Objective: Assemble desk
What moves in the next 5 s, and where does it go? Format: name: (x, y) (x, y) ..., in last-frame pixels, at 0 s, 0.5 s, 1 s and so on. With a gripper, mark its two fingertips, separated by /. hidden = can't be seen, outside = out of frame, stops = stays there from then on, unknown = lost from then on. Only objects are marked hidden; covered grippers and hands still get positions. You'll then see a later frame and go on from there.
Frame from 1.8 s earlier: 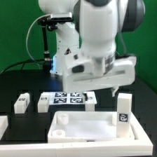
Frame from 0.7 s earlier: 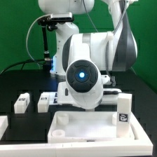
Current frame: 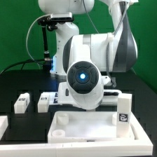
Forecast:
white tagged table leg: (91, 102) (88, 99) (81, 87) (83, 87) (74, 87) (65, 87) (61, 91) (60, 98) (58, 107) (58, 111) (58, 113)
gripper: (87, 104)/(95, 104) (87, 100)/(95, 100) (78, 90)/(87, 90) (77, 83)/(88, 83) (73, 77)/(84, 76) (63, 81)/(75, 81) (57, 78)/(68, 78) (54, 87)/(66, 88) (51, 97)/(63, 98) (53, 102)/(64, 103) (50, 104)/(68, 105)

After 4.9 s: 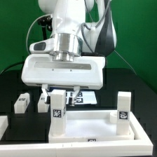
white tagged table leg: (58, 113) (58, 113) (59, 113) (60, 114) (61, 114) (62, 114) (63, 115) (62, 116) (61, 117) stops
white tagged table leg: (124, 114) (124, 114) (124, 114) (125, 113) (126, 113) stops
gripper: (53, 104)/(65, 105) (46, 103)/(72, 105) (45, 99)/(72, 100) (46, 101)/(73, 102) (49, 103)/(71, 103) (56, 103)/(66, 104) (63, 104)/(65, 108) (62, 104)/(68, 110) (58, 103)/(80, 106) (46, 105)/(72, 105) (53, 105)/(64, 105)

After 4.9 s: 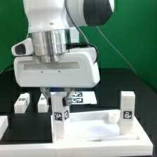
gripper: (53, 105)/(64, 105) (56, 103)/(61, 106) (61, 103)/(60, 109) (59, 104)/(78, 108) (50, 107)/(77, 106) (55, 107)/(67, 108) (61, 106)/(63, 110) (58, 106)/(64, 110) (52, 107)/(73, 109) (47, 113)/(74, 111) (54, 112)/(65, 112)

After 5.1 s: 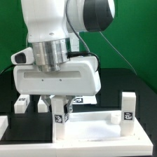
gripper: (55, 112)/(65, 112) (59, 110)/(60, 114) (59, 109)/(64, 115) (52, 109)/(71, 112) (46, 112)/(74, 111) (52, 111)/(63, 112) (55, 109)/(59, 112) (59, 108)/(57, 113) (59, 107)/(55, 113) (62, 100)/(53, 110) (64, 87)/(54, 97)

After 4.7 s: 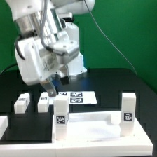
white tagged table leg: (61, 118) (61, 118) (61, 118) (61, 118) (61, 118) (61, 118) (60, 119) (59, 119) (59, 119) (64, 118) (76, 116)
white tagged table leg: (128, 115) (128, 115) (128, 115) (128, 115) (128, 115) (128, 115) (127, 116) (126, 116) (126, 116) (123, 112) (115, 103)
white square tabletop: (94, 129) (94, 129) (94, 129) (94, 129) (94, 129) (94, 129) (93, 129) (92, 129) (92, 129) (90, 127) (84, 124)
gripper: (64, 85)/(55, 95) (75, 85)/(68, 96) (95, 80)/(93, 91) (93, 85)/(93, 95) (93, 106)/(93, 114) (87, 114)/(87, 125) (83, 115)/(84, 122) (84, 117)/(84, 118) (84, 117)/(84, 118) (73, 113)/(74, 114) (58, 113)/(59, 114)

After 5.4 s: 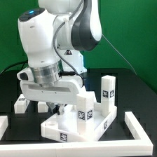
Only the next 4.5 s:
white tagged table leg: (85, 115) (114, 116) (113, 116) (125, 111) (114, 104) (119, 103) (118, 104) (118, 102) stops
white tagged table leg: (108, 96) (112, 94) (112, 94) hidden hidden hidden hidden (63, 100) (63, 100) (62, 102)
white square tabletop: (80, 121) (92, 125) (91, 125) (95, 124) (83, 123) (85, 126) (84, 126) (88, 128) (87, 128) (92, 129)
gripper: (57, 114)/(59, 114) (67, 121)/(69, 121) (67, 121)/(69, 121) (70, 127)/(72, 126) (64, 129)/(66, 129) (81, 136)/(83, 134) (79, 137)/(81, 135) (94, 138)/(94, 137) (91, 139)/(92, 138) (102, 139)/(102, 138)

